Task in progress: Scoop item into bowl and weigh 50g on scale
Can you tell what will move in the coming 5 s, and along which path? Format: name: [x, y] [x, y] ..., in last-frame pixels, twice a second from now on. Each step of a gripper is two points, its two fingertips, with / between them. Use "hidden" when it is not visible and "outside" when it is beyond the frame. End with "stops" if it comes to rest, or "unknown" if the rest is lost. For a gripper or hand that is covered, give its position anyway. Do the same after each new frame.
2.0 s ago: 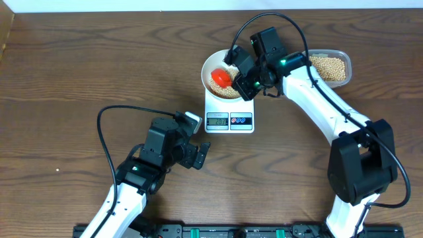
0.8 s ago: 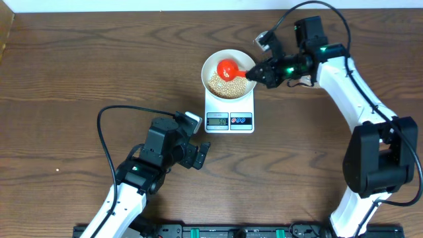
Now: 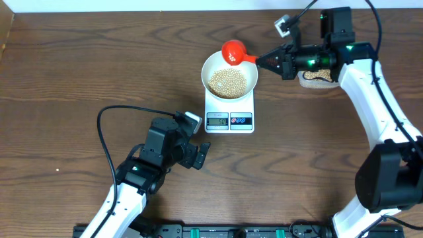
red plastic scoop: [241, 55] [303, 43] [344, 54] [343, 60] [342, 54] [343, 52] [338, 56] [331, 64] [331, 70] [331, 75] [331, 75]
robot's right gripper: [259, 61]/[259, 61] [327, 52]/[327, 52] [354, 67]/[354, 67] [345, 69]/[345, 69] [346, 64]/[346, 64] [350, 56]/[350, 56] [335, 63]/[335, 63] [332, 67]/[332, 67] [325, 71]/[337, 80] [347, 79]/[366, 94] [353, 73]/[387, 82]

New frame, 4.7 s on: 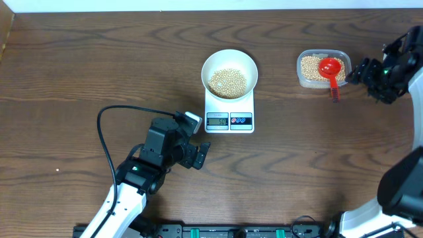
robot's right gripper: [348, 78]/[368, 91] [354, 84]/[392, 91] [351, 108]/[391, 115] [335, 102]/[378, 97] [329, 117]/[372, 113] [325, 129]/[366, 127] [322, 133]/[362, 132] stops

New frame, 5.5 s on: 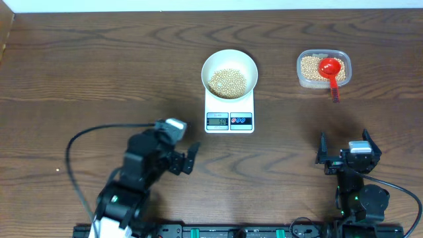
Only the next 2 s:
robot's left gripper: [169, 128]/[198, 143] [133, 124]/[168, 132] [132, 133]/[166, 139] stops

